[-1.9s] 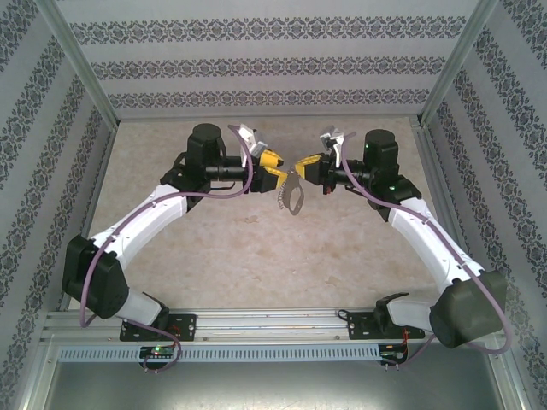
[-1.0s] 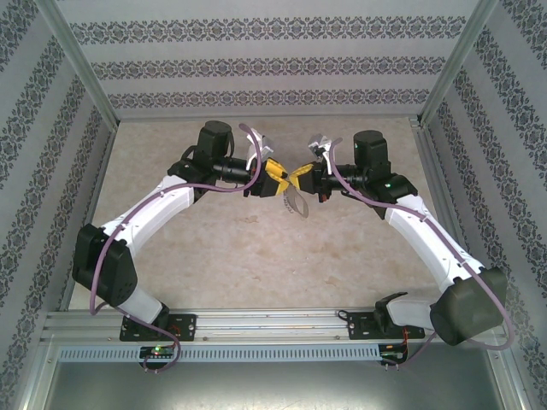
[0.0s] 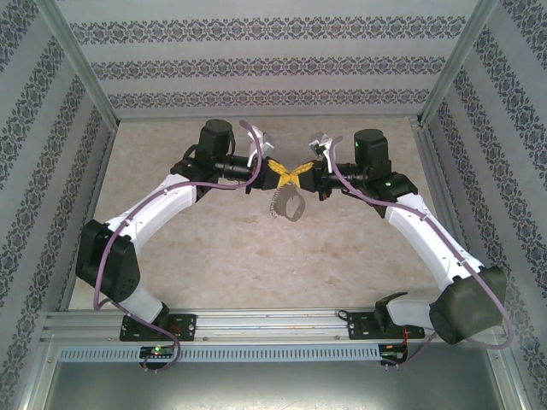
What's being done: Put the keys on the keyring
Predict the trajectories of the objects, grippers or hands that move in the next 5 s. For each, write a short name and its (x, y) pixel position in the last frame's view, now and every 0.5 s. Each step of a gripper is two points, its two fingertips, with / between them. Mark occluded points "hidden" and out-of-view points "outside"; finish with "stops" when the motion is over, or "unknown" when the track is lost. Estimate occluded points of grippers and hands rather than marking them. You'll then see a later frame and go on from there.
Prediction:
metal keyring plate with small rings: (288, 201) (282, 192) (275, 184) (285, 185) (284, 186) (280, 186) (275, 188) (278, 190) (285, 191) stops
key with lilac tag: hidden hidden (291, 179) (294, 177) (295, 175) (296, 174) stops
robot's left gripper: (290, 177)/(290, 179) (289, 178)/(289, 178) (288, 170)/(288, 170) (288, 165)/(288, 165) (288, 164)/(288, 165) (288, 165)/(288, 165) (288, 165)/(288, 165) stops
robot's right gripper: (291, 177)/(291, 177) (297, 172)/(304, 165) (289, 188)/(297, 182) (289, 189)/(299, 183) (291, 183)/(308, 174) (287, 180)/(298, 172) (282, 183)/(283, 182) (282, 183)/(283, 183) (295, 177)/(295, 176) stops

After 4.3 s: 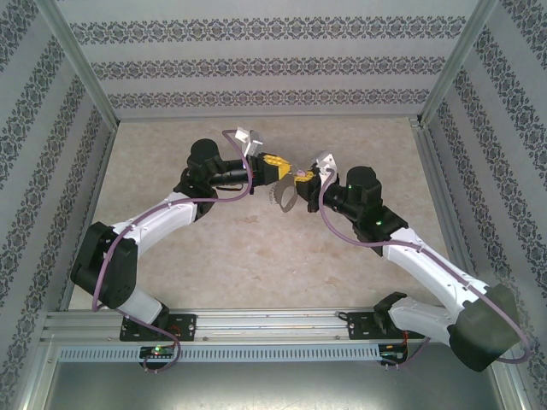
metal keyring plate with small rings: (284, 191) (284, 190) (284, 189) (284, 188) (286, 187) (288, 186) (294, 187) (282, 185) (291, 190) (283, 180) (270, 163)
key with lilac tag: (299, 172) (298, 171) (297, 170) (297, 170) (299, 168) (298, 168) (300, 167) (297, 167) (295, 161) (290, 159) hidden
robot's left gripper: (289, 166)/(289, 167) (289, 169)/(289, 169) (289, 169)/(289, 170) (291, 170)/(291, 170) (292, 170)/(292, 170) (292, 170)/(292, 170) (293, 168)/(293, 168) (292, 168)/(292, 169) (285, 158)/(292, 169) (249, 144)/(272, 158) (225, 142)/(251, 151)
robot's right gripper: (294, 178)/(295, 177) (293, 174)/(294, 173) (290, 176)/(291, 175) (296, 173)/(297, 172) (293, 176)/(294, 175) (292, 175)/(293, 175) (297, 172)/(298, 171) (292, 174)/(293, 173) (292, 169)/(293, 168) (287, 163)/(288, 163) (272, 142)/(273, 141)

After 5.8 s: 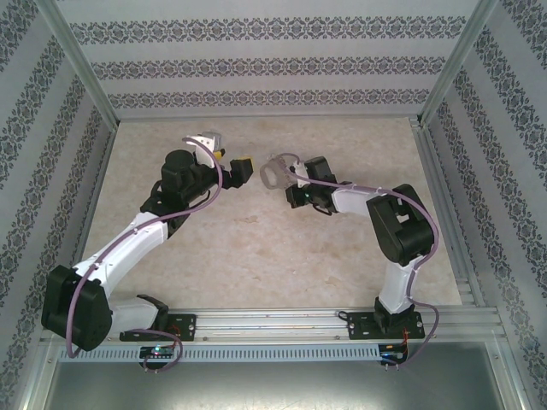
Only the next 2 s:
robot's left gripper: (225, 151)/(251, 159) (227, 151)/(252, 159) (217, 154)/(244, 161) (182, 175)/(214, 181) (167, 195)/(198, 198)
robot's right gripper: (288, 194)/(289, 194) (282, 215)/(296, 212) (309, 189)/(336, 187) (359, 188)/(391, 193) (368, 193)/(399, 198)

